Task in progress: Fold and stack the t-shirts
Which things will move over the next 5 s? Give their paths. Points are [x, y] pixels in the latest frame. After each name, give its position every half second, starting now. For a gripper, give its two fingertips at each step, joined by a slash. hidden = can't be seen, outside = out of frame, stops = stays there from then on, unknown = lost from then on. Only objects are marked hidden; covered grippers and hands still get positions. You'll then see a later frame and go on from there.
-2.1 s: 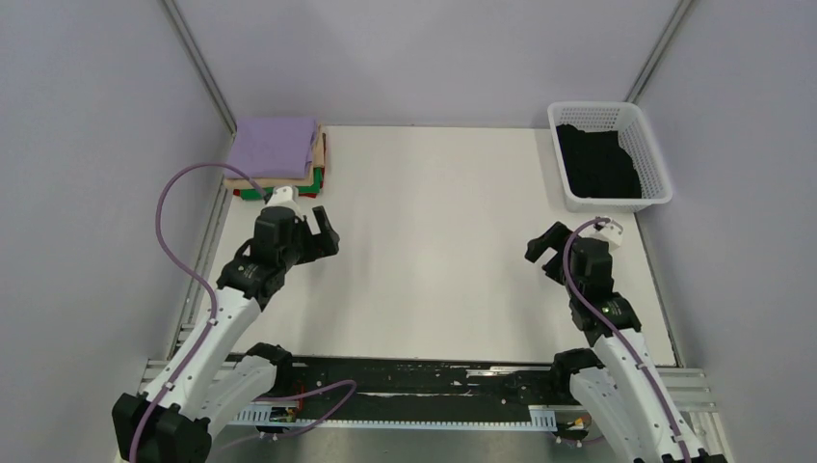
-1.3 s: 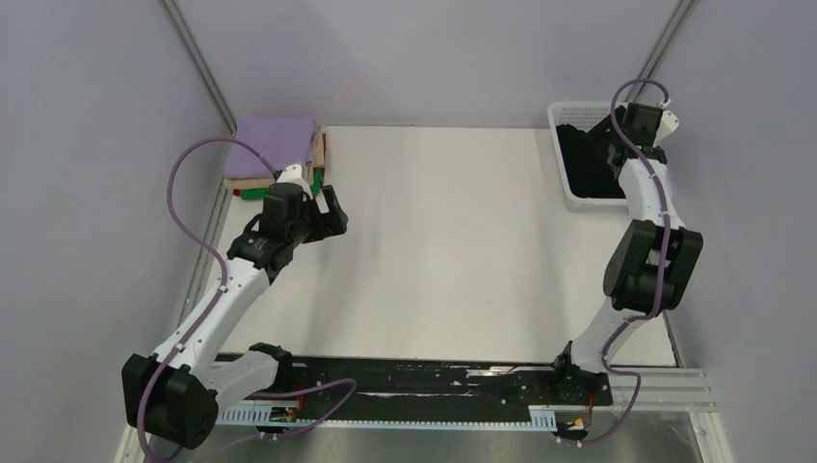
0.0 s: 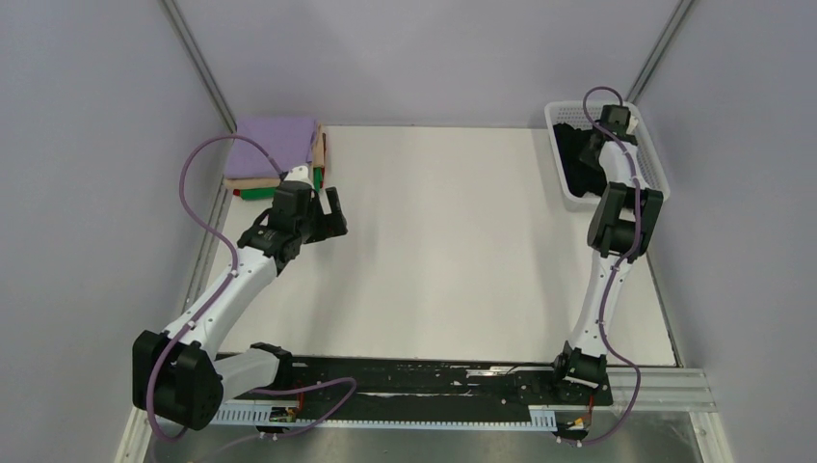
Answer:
black t-shirt: [592, 161] [599, 91] [493, 127] [434, 242] [426, 261] [426, 261] [426, 261] [424, 260] [420, 259] [414, 258] [407, 242]
robot's left gripper: [310, 228]/[344, 221] [306, 221]/[341, 213] [297, 225]/[331, 215] [305, 249]/[338, 238] [327, 268]/[358, 258] [354, 254]/[381, 244] [368, 249]/[389, 238] [376, 244]/[390, 237] [382, 229]/[382, 229] [371, 232]/[371, 232] [360, 224]/[360, 224]
robot's right gripper: [589, 164]/[592, 166] [611, 83]/[615, 85] [506, 96]/[510, 95] [477, 213]/[511, 214] [488, 221]/[523, 228] [481, 226]/[514, 234] [480, 231]/[512, 239] [478, 231]/[511, 238] [467, 217]/[497, 223] [442, 207]/[463, 210] [447, 200]/[448, 200]

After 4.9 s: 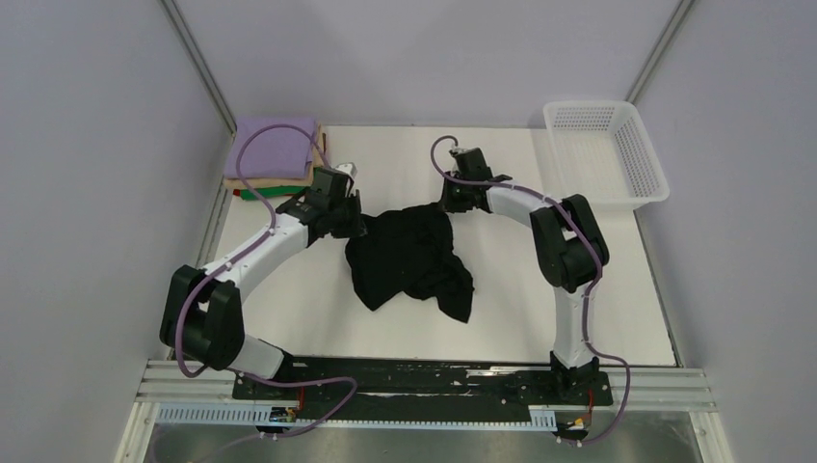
black t-shirt: [408, 257] [402, 183] [445, 272] [461, 265] [465, 246] [465, 246] [465, 246] [461, 239] [445, 225] [452, 216] [459, 208]
robot's left gripper: [364, 230]/[364, 230] [331, 165]/[331, 165] [270, 168]/[270, 168] [301, 171]/[301, 171] [321, 233]/[321, 233] [322, 240]/[322, 240] [323, 241]/[323, 241] [322, 240]/[322, 240] [321, 201]/[321, 201] [285, 115]/[285, 115] [200, 107]/[200, 107]
robot's right gripper: [441, 207]/[443, 207] [491, 135]/[492, 134] [581, 148]/[583, 147] [577, 118]/[579, 118] [511, 167]/[549, 174] [438, 311]/[472, 305] [448, 338]/[471, 334] [469, 323]/[471, 323] [518, 208]/[519, 209] [605, 99]/[607, 100] [711, 95]/[713, 94]

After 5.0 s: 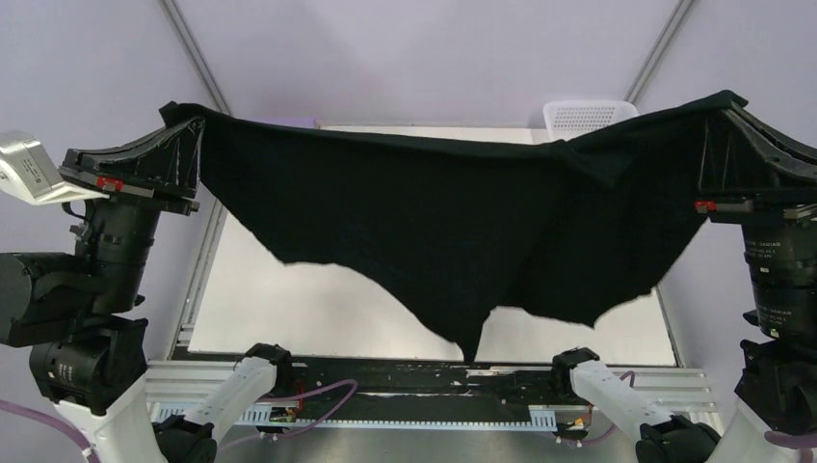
black t-shirt: [460, 207] [448, 230] [436, 252] [425, 272] stops
robot's left gripper: [201, 108]/[201, 108] [273, 105]/[273, 105] [310, 193]/[340, 187] [318, 187]/[351, 179] [328, 237]/[360, 230] [327, 238]/[359, 231] [324, 236]/[356, 229] stops
robot's right gripper: [712, 95]/[715, 94] [610, 74]/[612, 74] [497, 166]/[527, 166] [479, 166]/[511, 174] [465, 179]/[493, 190] [455, 147]/[480, 160] [454, 131]/[479, 144] [441, 173]/[469, 182] [423, 145]/[450, 152] [441, 155]/[472, 159] [437, 171]/[466, 176]

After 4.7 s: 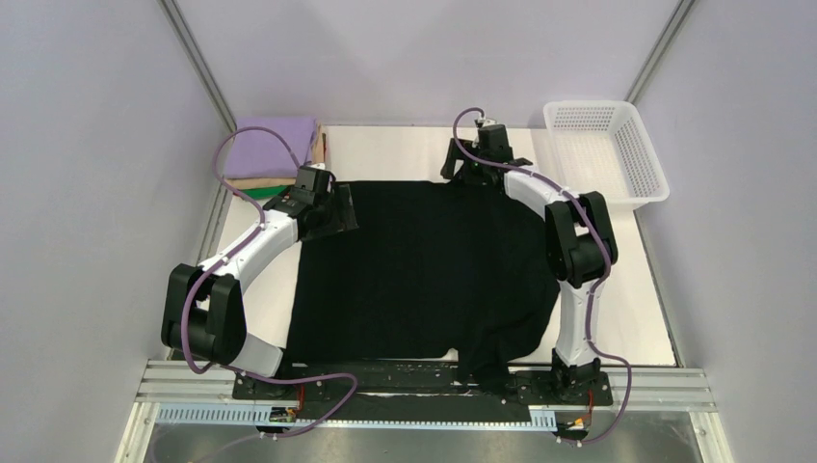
black t-shirt: [425, 270] [425, 270] [425, 270] [425, 270] [433, 245] [441, 220] stops
robot's left gripper: [322, 233]/[355, 224] [323, 235]/[355, 227] [323, 235]/[356, 227] [338, 248]/[370, 241] [349, 219]/[380, 211] [354, 193]/[383, 184] [354, 197]/[384, 191] [309, 226]/[344, 215] [284, 280]/[314, 258] [295, 283]/[315, 264] [300, 284]/[316, 269]
robot's right gripper: [444, 172]/[474, 177] [426, 154]/[454, 157] [449, 172]/[482, 175] [477, 232]/[512, 239] [490, 210]/[523, 221] [501, 176]/[532, 187] [497, 181]/[530, 188] [505, 186]/[542, 197] [514, 218]/[549, 234] stops

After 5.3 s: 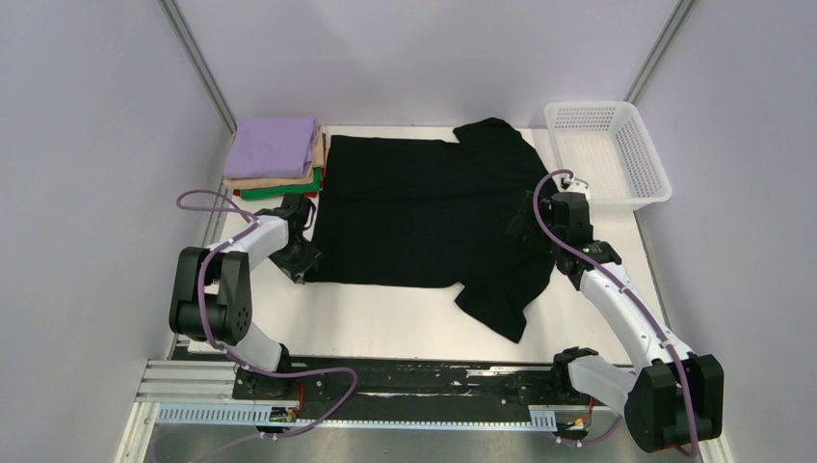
black t-shirt: [442, 216] [442, 216] [442, 216] [442, 216] [442, 217] [443, 217] [442, 228] [440, 242] [439, 233] [439, 224] [439, 217]
robot's left gripper: [302, 281]/[315, 269] [313, 269]/[313, 268] [310, 268]/[310, 268] [309, 271]/[309, 271] [309, 271]/[309, 271] [309, 271]/[309, 271] [305, 284]/[305, 284] [301, 295]/[301, 295] [309, 263]/[309, 263] [312, 238]/[312, 238] [313, 233]/[313, 233]
robot's right gripper: [509, 223]/[544, 236] [512, 222]/[547, 236] [509, 243]/[546, 256] [466, 320]/[503, 324] [479, 318]/[511, 326] [494, 328]/[505, 331] [491, 359]/[495, 360] [494, 357]/[497, 358] [497, 299]/[499, 300] [506, 258]/[508, 259] [509, 235]/[512, 237]

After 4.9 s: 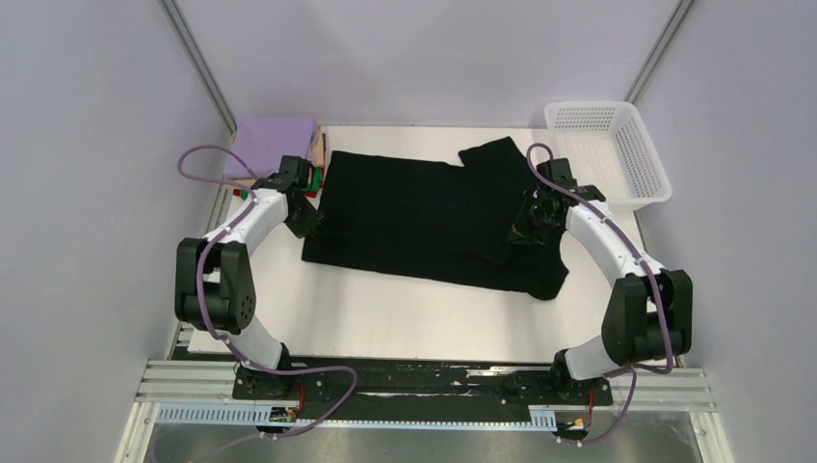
black t-shirt: [439, 217] [439, 216] [439, 216] [439, 216] [439, 216] [441, 225] [444, 245] [448, 265] [450, 274] stops
robot's left gripper: [313, 232]/[313, 232] [298, 228]/[322, 208] [307, 232]/[334, 211] [317, 234]/[345, 215] [332, 235]/[360, 218] [345, 239]/[373, 224] [345, 292]/[377, 281] [340, 316]/[372, 302] [341, 326]/[373, 313] [340, 268]/[374, 255] [313, 224]/[342, 209]
robot's right gripper: [509, 238]/[511, 239] [500, 201]/[525, 214] [493, 225]/[525, 240] [452, 200]/[482, 210] [477, 224]/[510, 235] [490, 244]/[523, 258] [506, 286]/[542, 301] [509, 302]/[545, 319] [516, 308]/[552, 325] [520, 282]/[556, 302] [514, 242]/[550, 258]

